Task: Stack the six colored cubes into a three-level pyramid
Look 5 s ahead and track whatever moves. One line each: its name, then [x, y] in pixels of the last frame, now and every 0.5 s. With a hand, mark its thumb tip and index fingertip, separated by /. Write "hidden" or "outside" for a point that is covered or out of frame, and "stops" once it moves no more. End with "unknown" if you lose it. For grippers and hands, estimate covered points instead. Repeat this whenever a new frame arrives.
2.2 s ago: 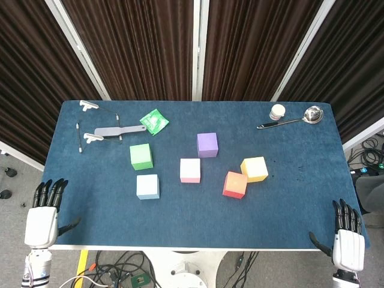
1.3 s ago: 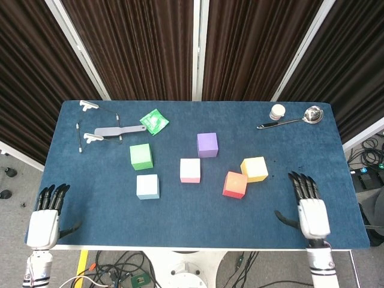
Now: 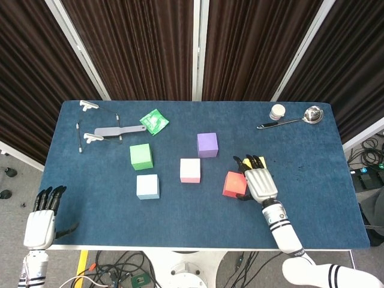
red cube: [235, 185] [231, 179] [224, 168] [217, 163] [210, 167] [209, 170] stops
right robot hand: [236, 195]/[234, 157] [230, 190]/[226, 151] [224, 178]/[216, 141] [218, 173]/[207, 136] [212, 175]/[198, 140] [211, 179]/[197, 144] [211, 180]/[197, 144] [212, 180]/[198, 145] [212, 180]/[199, 145] [220, 178]/[208, 142] [242, 180]/[232, 142]

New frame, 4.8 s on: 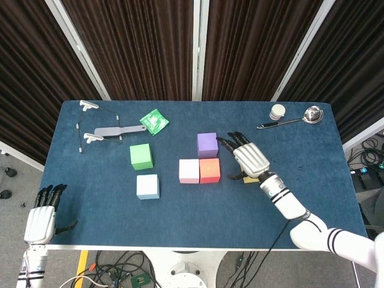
yellow cube: [254, 170] [254, 170] [254, 170] [254, 170] [250, 167] [239, 166] [231, 167] [230, 168] stops
right robot hand: [228, 176]/[217, 138] [264, 185]/[254, 147] [260, 183]/[248, 147] [255, 179]/[245, 144] [251, 176]/[243, 140] [240, 174]/[232, 138] [230, 175]/[222, 139] [229, 176]/[220, 141] [227, 176]/[217, 142] stops

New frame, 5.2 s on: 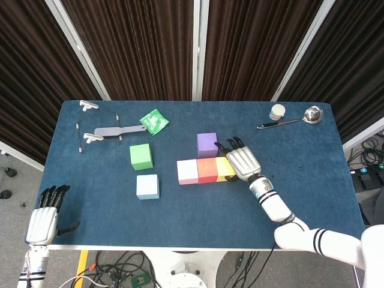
purple cube: [208, 145] [208, 145] [208, 145] [208, 145] [208, 145] [207, 144] [205, 139] [213, 144] [228, 154] [227, 160] [221, 162]
right robot hand: [226, 177]/[215, 143] [228, 180]/[216, 145] [233, 176]/[222, 139] [223, 158]/[213, 121] [212, 155]/[201, 119] [209, 153]/[197, 118] [205, 147]/[195, 112] [214, 153]/[202, 114] [230, 165]/[216, 126] [229, 170]/[214, 132] [224, 171]/[208, 134]

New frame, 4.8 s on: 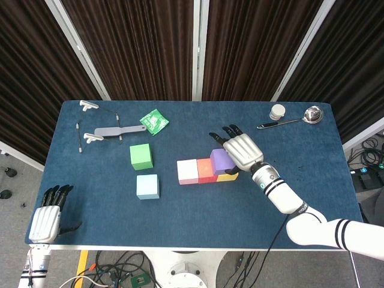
left robot hand: [82, 222]/[73, 187] [83, 223]/[74, 187] [83, 223]/[73, 188] [83, 224]/[74, 188] [83, 224]/[74, 189] [83, 225]/[74, 190] [83, 226]/[74, 190] [83, 226]/[76, 192] [84, 226]/[77, 192] [92, 223]/[86, 189] [116, 213]/[114, 178]
right robot hand: [226, 171]/[209, 134] [222, 172]/[206, 134] [220, 172]/[204, 135] [221, 172]/[204, 134] [221, 171]/[205, 134] [219, 172]/[204, 134] [219, 172]/[204, 135] [220, 172]/[204, 136] [221, 172]/[205, 135] [231, 171]/[219, 131] [267, 168]/[273, 125]

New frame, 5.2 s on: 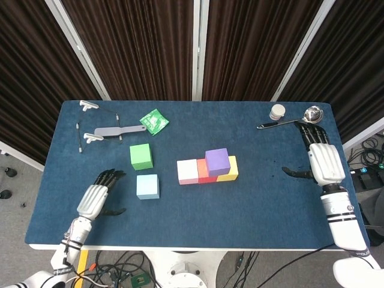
green cube: [141, 157] [141, 157] [141, 157] [141, 157] [142, 154] [148, 154] [159, 159] [174, 164] [183, 164] [189, 163] [192, 164]
left robot hand: [125, 209]/[125, 173] [129, 189]/[130, 152] [141, 169]/[142, 132] [144, 165]/[144, 132] [145, 161]/[145, 132] [152, 162]/[152, 134] [162, 168]/[163, 138] [178, 174]/[180, 145] [186, 174]/[187, 144] [192, 174]/[193, 144] [195, 174]/[197, 145]
right robot hand: [282, 167]/[295, 122] [282, 165]/[294, 119] [284, 168]/[297, 122] [285, 169]/[298, 124] [287, 170]/[302, 126] [291, 165]/[310, 121] [295, 158]/[320, 112] [296, 160]/[322, 114] [300, 164]/[326, 118] [304, 165]/[332, 121] [306, 166]/[333, 122]

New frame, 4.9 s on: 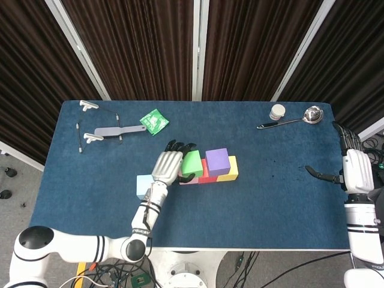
left robot hand: [194, 174]/[196, 145] [197, 174]/[199, 145] [198, 174]/[201, 145] [199, 174]/[202, 145] [199, 174]/[202, 145] [200, 174]/[202, 145] [200, 175]/[203, 144] [198, 177]/[201, 143] [187, 183]/[189, 146] [155, 187]/[153, 150] [153, 199]/[151, 162]
right robot hand: [305, 166]/[333, 122] [306, 165]/[333, 121] [306, 165]/[332, 122] [306, 166]/[332, 123] [304, 166]/[330, 123] [305, 167]/[331, 124] [306, 167]/[332, 125] [305, 167]/[331, 125] [304, 167]/[329, 124] [300, 166]/[323, 123] [296, 167]/[319, 122]

